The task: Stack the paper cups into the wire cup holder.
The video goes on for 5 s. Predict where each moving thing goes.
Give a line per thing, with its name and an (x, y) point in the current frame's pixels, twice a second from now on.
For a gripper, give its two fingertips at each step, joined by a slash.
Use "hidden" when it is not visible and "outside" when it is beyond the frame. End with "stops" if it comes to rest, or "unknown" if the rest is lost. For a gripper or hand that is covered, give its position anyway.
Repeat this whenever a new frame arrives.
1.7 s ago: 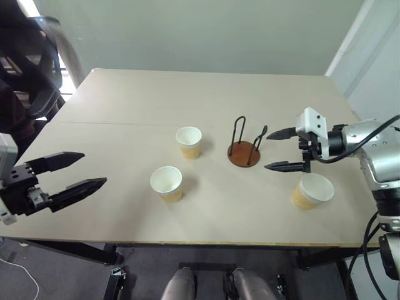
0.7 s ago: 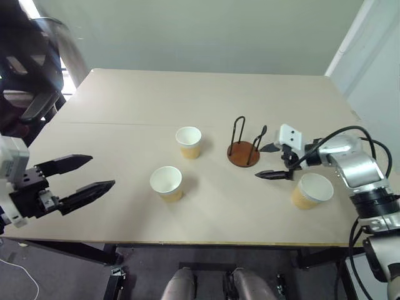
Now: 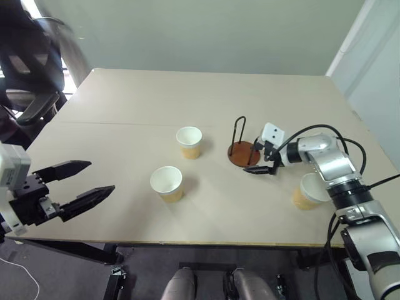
wire cup holder with wooden base: (246, 145) (247, 148) (248, 152) (235, 179) (225, 194) (225, 200) (224, 203) (225, 203) (225, 204) (226, 205) (227, 206)
left gripper: (91, 163)/(115, 186) (91, 163)/(115, 187) (91, 164)/(114, 187) (93, 162)/(116, 186) (95, 162)/(117, 185) (96, 162)/(118, 185) (96, 161)/(118, 184) (99, 158)/(119, 182) (103, 151)/(121, 178) (123, 157)/(136, 186) (144, 163)/(152, 194)
right gripper: (250, 148)/(242, 169) (251, 155)/(246, 167) (251, 163)/(250, 165) (242, 189)/(242, 192) (232, 204)/(233, 208) (231, 207)/(234, 218) (236, 199)/(243, 226) (263, 176)/(271, 203) (289, 151)/(296, 179) (300, 164)/(306, 193) (310, 178)/(315, 206)

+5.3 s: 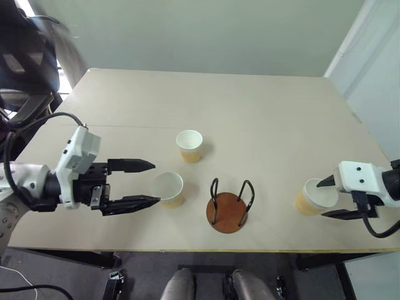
yellow and white paper cup: (316, 197) (315, 193) (304, 175) (266, 166) (245, 171) (238, 176) (236, 180) (235, 184) (233, 194) (229, 201) (232, 201)
left gripper: (156, 166)/(161, 199) (152, 165)/(159, 198) (148, 163)/(156, 197) (148, 157)/(156, 194) (146, 164)/(156, 203) (143, 167)/(154, 206) (142, 169)/(153, 207) (141, 171)/(152, 209) (149, 171)/(158, 208) (160, 176)/(164, 212) (167, 179)/(167, 213)
right gripper: (316, 186)/(321, 214) (315, 195)/(315, 208) (312, 180)/(304, 191) (284, 166)/(273, 186) (263, 169)/(254, 191) (252, 175)/(247, 194) (248, 180)/(244, 197) (245, 184)/(242, 200) (256, 149)/(261, 172) (267, 134)/(274, 159) (282, 138)/(288, 166)

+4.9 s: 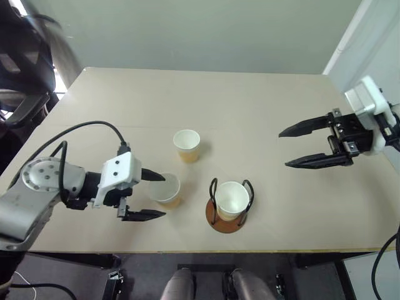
wire cup holder with wooden base: (228, 207) (229, 207) (229, 206) (230, 206) (232, 206) (235, 206) (239, 207) (241, 206) (242, 206) (240, 203) (239, 202)
yellow and white paper cup: (232, 201) (233, 201) (234, 201) (234, 201) (236, 200) (239, 200) (243, 201) (245, 201) (246, 201) (242, 197) (242, 197)
yellow and white paper cup: (166, 191) (165, 191) (166, 191) (167, 186) (181, 141) (218, 144) (244, 162) (249, 165) (248, 173) (244, 178) (243, 187)
yellow and white paper cup: (188, 146) (188, 146) (189, 146) (190, 146) (192, 146) (195, 146) (197, 145) stops
left gripper: (166, 179)/(166, 213) (170, 179)/(169, 212) (174, 181)/(172, 212) (172, 186)/(174, 198) (178, 141)/(184, 151) (214, 143)/(220, 155) (240, 161)/(243, 174) (246, 166)/(248, 178) (245, 175)/(246, 186) (243, 179)/(243, 189) (251, 178)/(237, 197)
right gripper: (278, 136)/(284, 164) (296, 145)/(302, 177) (299, 155)/(302, 186) (300, 155)/(302, 186) (315, 156)/(313, 186) (325, 155)/(319, 188) (325, 155)/(316, 187) (369, 189)/(356, 221) (368, 192)/(355, 225) (366, 189)/(351, 221) (365, 188)/(350, 220)

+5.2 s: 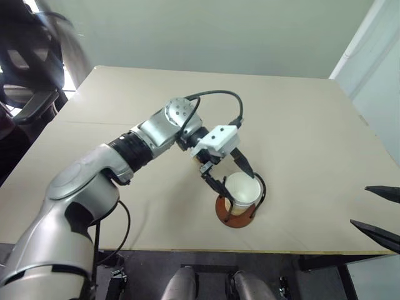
wire cup holder with wooden base: (239, 202) (240, 202) (240, 201) (241, 201) (240, 200) (240, 199) (240, 198) (238, 196) (236, 196) (227, 197) (227, 197)
yellow and white paper cup: (241, 197) (242, 197) (243, 196) (243, 196) (242, 195) (241, 194) (242, 192) (240, 191) (237, 191) (227, 191) (227, 191)
yellow and white paper cup: (242, 191) (243, 191) (244, 191) (244, 191) (244, 189) (243, 188) (243, 186) (241, 185) (239, 186) (228, 187) (228, 187)
yellow and white paper cup: (199, 145) (198, 145) (197, 145) (196, 146) (217, 151) (238, 156) (241, 163) (241, 172) (239, 181) (228, 182) (228, 182)
left gripper: (254, 178)/(234, 200) (238, 164)/(227, 182) (214, 156)/(211, 167) (195, 149)/(199, 156) (213, 151)/(218, 164) (230, 152)/(236, 172) (234, 158)/(238, 178) (238, 166)/(235, 185) (238, 160)/(218, 184) (167, 135)/(166, 162) (97, 166)/(115, 187)
right gripper: (364, 188)/(349, 220) (345, 178)/(332, 209) (323, 166)/(312, 195) (306, 157)/(297, 184) (309, 160)/(301, 189) (312, 164)/(304, 193) (311, 164)/(303, 193) (311, 164)/(302, 194) (310, 161)/(301, 190) (299, 147)/(294, 173) (286, 142)/(286, 165)

